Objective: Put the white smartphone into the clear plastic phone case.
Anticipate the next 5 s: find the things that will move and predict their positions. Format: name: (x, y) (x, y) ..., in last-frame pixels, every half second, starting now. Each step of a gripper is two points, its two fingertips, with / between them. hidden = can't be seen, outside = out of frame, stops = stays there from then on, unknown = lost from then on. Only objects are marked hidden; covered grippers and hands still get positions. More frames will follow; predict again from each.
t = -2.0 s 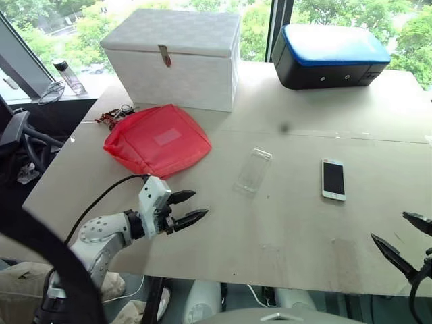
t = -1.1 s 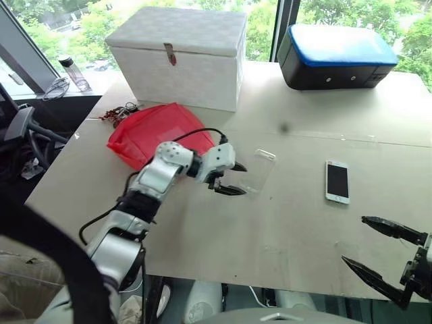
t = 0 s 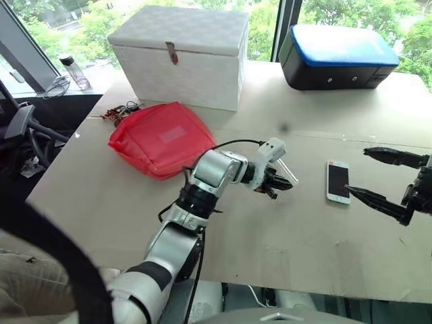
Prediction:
white smartphone: (337, 182) (345, 184) (345, 184) (345, 184) (340, 181) (340, 181) (340, 181) (340, 181) (340, 181) (339, 181) (323, 176)
clear plastic phone case: (279, 169) (282, 173) (286, 173) (283, 173) (281, 167) (275, 171) (276, 175) (277, 176) (277, 176) (277, 176) (273, 175)
left gripper: (290, 183)/(293, 186) (265, 159)/(264, 180) (271, 167)/(269, 176) (277, 156)/(273, 177) (277, 169)/(277, 175) (273, 176)/(275, 182) (280, 180)/(284, 191) (271, 159)/(279, 184) (258, 153)/(269, 184) (254, 152)/(267, 182) (246, 154)/(259, 184)
right gripper: (363, 151)/(345, 186) (377, 169)/(358, 200) (390, 184)/(367, 214) (392, 186)/(367, 216) (389, 194)/(363, 224) (382, 185)/(356, 215) (375, 174)/(344, 189) (351, 176)/(323, 184) (347, 173)/(323, 178) (348, 177)/(327, 180) (333, 175)/(313, 180)

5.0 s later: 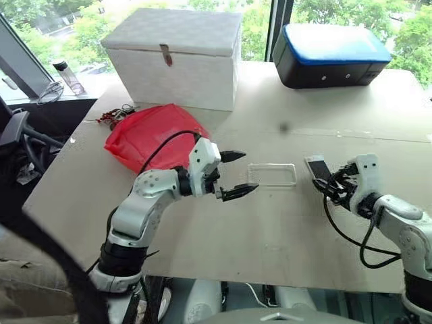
white smartphone: (323, 176) (286, 161) (283, 172) stops
left gripper: (246, 154)/(259, 184) (222, 176)/(236, 205) (217, 182)/(232, 212) (215, 183)/(231, 213) (216, 182)/(233, 211) (215, 182)/(232, 211) (213, 183)/(229, 212) (213, 180)/(229, 207) (217, 178)/(232, 203) (232, 185)/(237, 196) (246, 185)/(247, 187)
right gripper: (333, 175)/(313, 180) (291, 151)/(283, 173) (282, 159)/(283, 183) (278, 161)/(282, 185) (276, 161)/(282, 183) (276, 161)/(282, 183) (285, 156)/(292, 182) (286, 149)/(288, 167) (281, 154)/(282, 163) (298, 157)/(299, 160) (306, 166)/(307, 169)

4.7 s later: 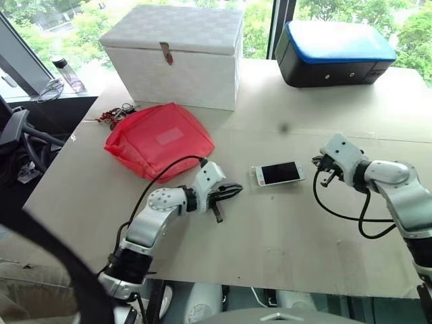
left gripper: (242, 186)/(243, 188) (249, 184)/(250, 186) (256, 182)/(257, 184) (253, 180)/(254, 182) (251, 178)/(251, 180) (246, 173)/(247, 175) (253, 171)/(254, 174) (257, 175)/(258, 178) (252, 176)/(252, 179) (250, 178)/(251, 180) (256, 175)/(257, 177)
right gripper: (312, 159)/(313, 162) (302, 171)/(303, 174) (293, 183)/(293, 186) (296, 180)/(296, 183) (301, 175)/(301, 177) (300, 167)/(300, 170) (300, 161)/(300, 163) (300, 167)/(301, 169) (301, 171)/(302, 174) (302, 173)/(302, 176) (299, 169)/(299, 172)

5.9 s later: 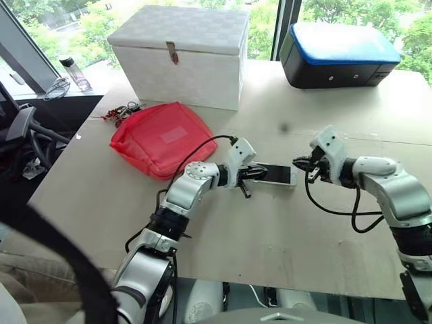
left gripper: (267, 169)/(268, 172) (264, 174)/(265, 177) (260, 171)/(261, 174) (257, 167)/(257, 169) (251, 170)/(251, 172) (250, 176)/(250, 178) stops
right gripper: (292, 161)/(293, 163) (288, 173)/(289, 176) (297, 168)/(297, 171) (308, 161)/(308, 164) (309, 171)/(310, 173) (300, 182)/(300, 184) (301, 178)/(302, 181) (303, 176)/(304, 178) (310, 172)/(311, 175) (305, 175)/(305, 178) (300, 178)/(300, 181)

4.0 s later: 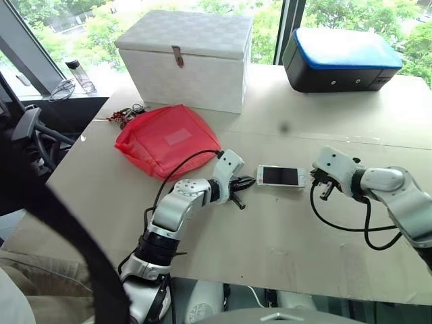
left gripper: (255, 179)/(256, 181) (254, 178)/(254, 180) (252, 178)/(253, 180) (255, 171)/(256, 174) (271, 174)/(272, 177) (272, 177)/(273, 179) stops
right gripper: (310, 172)/(311, 175) (305, 175)/(305, 178) (300, 178)/(300, 181) (315, 170)/(315, 172) (292, 164)/(293, 167) (292, 171)/(292, 174) (299, 171)/(299, 174) (296, 173)/(296, 176) (293, 176)/(293, 179) (288, 181)/(288, 184) (282, 184)/(283, 187)

